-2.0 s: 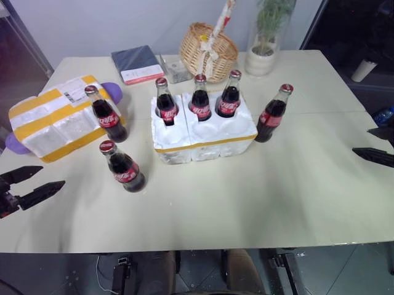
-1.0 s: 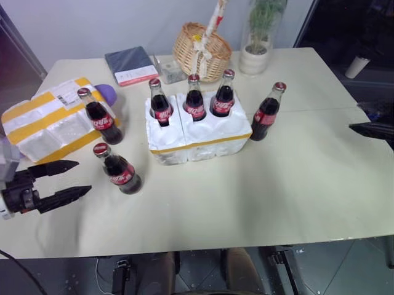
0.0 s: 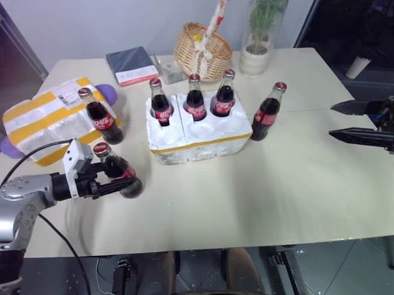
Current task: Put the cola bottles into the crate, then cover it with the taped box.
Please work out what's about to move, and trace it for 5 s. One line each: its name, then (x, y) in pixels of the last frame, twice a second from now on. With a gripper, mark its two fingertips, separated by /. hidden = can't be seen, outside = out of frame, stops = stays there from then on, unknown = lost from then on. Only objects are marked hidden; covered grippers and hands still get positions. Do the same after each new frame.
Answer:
cola bottle: (120, 172) (140, 117) (205, 107) (208, 120) stops
cola bottle: (108, 117) (108, 117) (108, 117) (108, 117) (108, 117) (108, 117) (108, 114) (107, 101) (110, 78) (158, 103) (168, 117)
left gripper: (125, 165)/(137, 179) (149, 111)/(164, 132) (211, 101)/(220, 118) (203, 114)/(210, 133) (142, 102)/(159, 127) (90, 115)/(115, 128) (107, 115)/(124, 127) (110, 97)/(126, 107) (121, 69)/(135, 81) (166, 97)/(177, 112) (176, 113)/(186, 131)
right gripper: (330, 108)/(328, 133) (329, 117)/(326, 141) (329, 121)/(320, 143) (323, 123)/(312, 146) (307, 119)/(300, 146) (299, 119)/(295, 146) (299, 118)/(296, 145) (303, 115)/(298, 142) (307, 115)/(301, 142) (314, 118)/(306, 144) (312, 120)/(301, 144)

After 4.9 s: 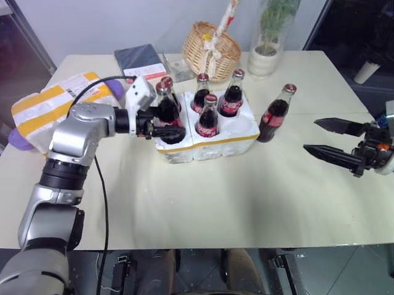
cola bottle: (169, 116) (167, 124) stops
cola bottle: (272, 116) (272, 116) (272, 116) (274, 115) (272, 114) (278, 70) (254, 80) (240, 102) (234, 114) (237, 116) (237, 116)
left gripper: (177, 113)/(186, 130) (175, 115)/(185, 133) (174, 111)/(179, 144) (176, 110)/(181, 145) (179, 112)/(185, 147) (174, 112)/(181, 145) (170, 110)/(179, 143) (169, 109)/(178, 141) (154, 113)/(166, 143) (18, 136)/(47, 143) (12, 132)/(37, 144)
right gripper: (313, 122)/(303, 146) (308, 116)/(293, 136) (290, 112)/(271, 126) (283, 109)/(265, 120) (273, 106)/(258, 116) (275, 63)/(259, 74) (252, 74)/(238, 85) (237, 97)/(225, 110) (229, 104)/(219, 122) (292, 85)/(278, 106) (313, 85)/(297, 103)

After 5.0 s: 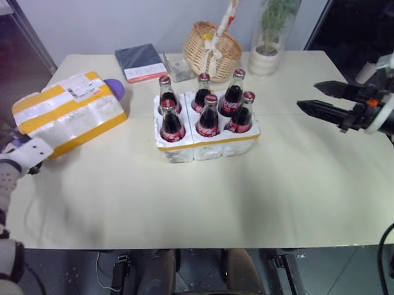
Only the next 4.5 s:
white foam box with yellow tape: (68, 114) (66, 111) (65, 108) (76, 127) (84, 132) (85, 127) (105, 106) (166, 73) (202, 59) (205, 91)
left gripper: (12, 132)/(37, 144) (15, 130)/(33, 140) (17, 128)/(29, 135) (17, 152)/(32, 159) (26, 152)/(42, 161) (32, 146)/(45, 153) (44, 121)/(57, 128) (86, 78)/(100, 89) (111, 58)/(128, 72) (111, 77)/(134, 97)
right gripper: (313, 85)/(297, 103) (323, 92)/(307, 111) (333, 100)/(318, 120) (321, 112)/(312, 140) (314, 112)/(307, 142) (314, 111)/(306, 140) (314, 108)/(304, 137) (313, 108)/(302, 135) stops

